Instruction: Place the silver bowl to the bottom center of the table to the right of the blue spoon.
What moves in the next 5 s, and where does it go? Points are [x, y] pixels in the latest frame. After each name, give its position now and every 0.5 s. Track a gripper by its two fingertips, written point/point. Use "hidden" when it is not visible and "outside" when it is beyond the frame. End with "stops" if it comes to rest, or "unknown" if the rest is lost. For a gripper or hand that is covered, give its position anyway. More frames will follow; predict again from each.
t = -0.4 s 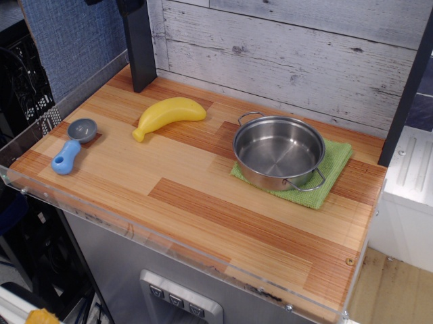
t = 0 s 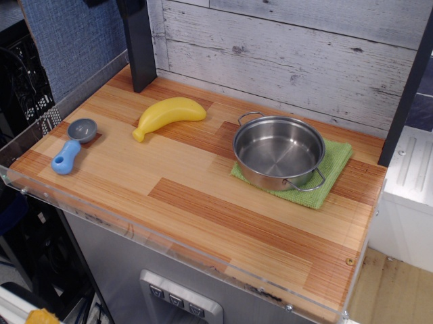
silver bowl with two handles: [279, 153] [279, 153] [279, 153] [279, 153] [279, 153] [278, 152] [274, 152] [265, 135] [251, 107] [222, 87] [177, 123]
black robot gripper: [91, 5]/[129, 15] [150, 42]/[190, 56] [209, 78]/[252, 97] [271, 110]/[317, 133] [313, 128]/[358, 150] [298, 150]/[337, 174] [293, 163]/[318, 177] [285, 147]/[302, 157] [275, 112]/[288, 121] [245, 85]/[255, 94] [193, 123]/[203, 132]

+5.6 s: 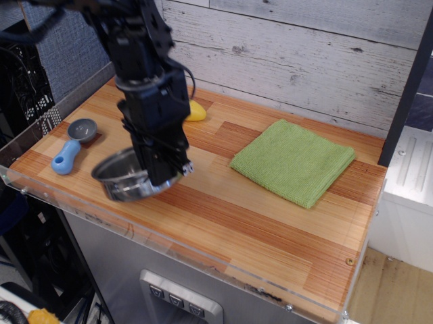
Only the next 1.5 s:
silver bowl with two handles: [139, 173] [155, 174] [170, 192] [170, 192]
black robot gripper: [149, 177]/[158, 186] [168, 196]/[180, 204] [179, 211]/[197, 223] [154, 117]/[191, 134]

